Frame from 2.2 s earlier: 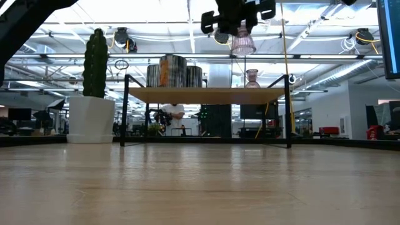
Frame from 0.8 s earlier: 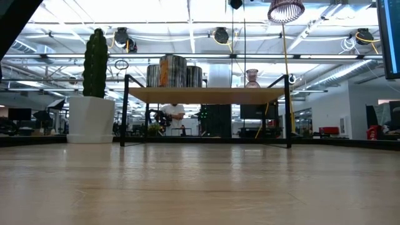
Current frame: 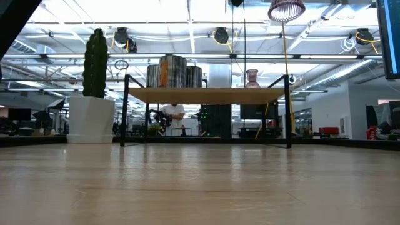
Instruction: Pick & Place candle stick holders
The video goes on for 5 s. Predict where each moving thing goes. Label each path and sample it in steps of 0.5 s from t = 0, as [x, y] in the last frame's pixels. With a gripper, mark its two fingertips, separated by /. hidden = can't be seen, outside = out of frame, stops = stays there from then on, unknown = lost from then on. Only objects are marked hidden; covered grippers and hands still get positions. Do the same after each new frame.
pink ribbed glass candle holder: [286, 4] [284, 3] [284, 2] [283, 5] [281, 9] [281, 15] [270, 23] [243, 41] [228, 64] [225, 78] [226, 79]
robot's left gripper: outside outside outside outside outside outside [239, 11]/outside [194, 20]/[217, 5] [175, 9]/outside [166, 11]/outside [166, 11]/outside
robot's right gripper: outside outside outside outside outside outside outside/[264, 4] [234, 18]/[237, 21] [220, 47]/[225, 49] [219, 62]/[225, 63] [220, 63]/[226, 64]

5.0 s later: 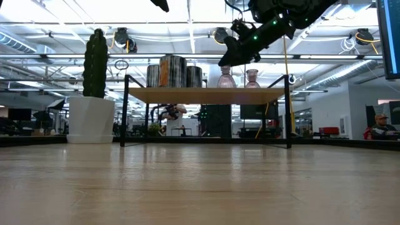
robot's left gripper: [166, 11]/outside [165, 10]/outside [165, 9]/outside [165, 9]/outside [165, 9]/outside [166, 9]/outside [167, 9]/outside [167, 9]/outside [167, 9]/outside [165, 7]/outside outside
robot's right gripper: [220, 63]/[226, 64] [221, 66]/[227, 68] [221, 67]/[227, 69] [221, 68]/[228, 69] [222, 67]/[228, 68] [223, 68]/[229, 67] [222, 66]/[228, 65] [223, 66]/[229, 65] [222, 66]/[229, 64] [222, 44]/[228, 43] outside/[258, 4]

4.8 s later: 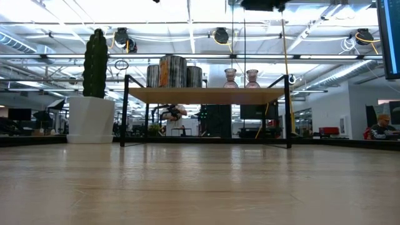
clear ribbed glass candle holder: hidden hidden hidden hidden hidden hidden hidden [118, 72] [206, 44] [234, 33] [242, 29]
robot's left gripper: [157, 1]/outside outside outside outside outside outside outside [76, 53]/[79, 51] [197, 16]/[199, 14] [224, 12]/[226, 10] [229, 9]/[230, 7]
robot's right gripper: [240, 6]/[244, 9] outside outside/[297, 1] outside outside outside outside outside outside outside [254, 13]/[242, 30]

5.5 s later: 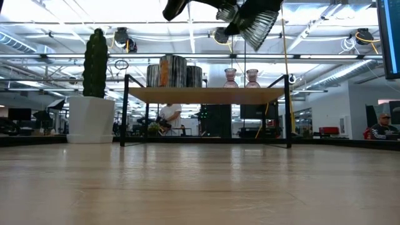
clear ribbed glass candle holder: [249, 25] [250, 30] [247, 36] [249, 42] [251, 48] [250, 52] [248, 57] [246, 67] [248, 73] [248, 76] [245, 76]
robot's left gripper: [232, 6]/[234, 4] [233, 10]/[235, 8] [231, 14]/[232, 12] [229, 17]/[235, 9] [227, 16]/outside [199, 10]/outside outside [175, 14]/outside [168, 20]/outside stops
robot's right gripper: [237, 18]/[227, 34] [228, 22]/[220, 37] [230, 33]/[225, 41] [229, 35]/[225, 41] [233, 47]/[230, 51] [224, 19]/[225, 23] [233, 38]/[236, 41] [235, 59]/[240, 61] [235, 65]/[241, 67] [235, 69]/[241, 70] [235, 69]/[242, 70]

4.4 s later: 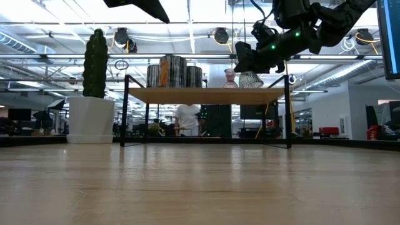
robot's left gripper: [168, 20]/outside [167, 20]/outside [166, 20]/outside [165, 19]/outside [163, 16]/outside [163, 16]/outside [162, 14]/outside [163, 13]/outside [163, 13]/outside outside outside
robot's right gripper: [235, 69]/[241, 70] [235, 69]/[242, 71] [236, 66]/[243, 68] [235, 69]/[242, 70] [236, 69]/[242, 70] [234, 68]/[240, 70] [238, 66]/[246, 67] [238, 63]/[247, 65] [237, 43]/[246, 46] [263, 15]/[267, 19] [287, 22]/[287, 22]

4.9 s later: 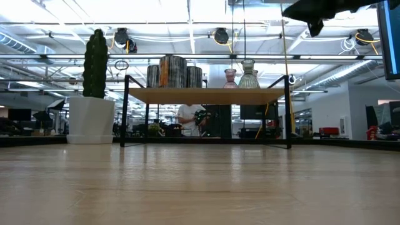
robot's left gripper: outside [99, 11]/outside [103, 8]/outside [109, 30]/[105, 9] [102, 43]/[97, 23] [101, 53]/[95, 34] [98, 59]/[93, 43] stops
robot's right gripper: [281, 12]/[281, 13] [295, 25]/[294, 26] [308, 30]/[307, 31] [312, 46]/[312, 47] [311, 53]/[311, 53] [313, 64]/[312, 65] [308, 63]/[308, 64] stops

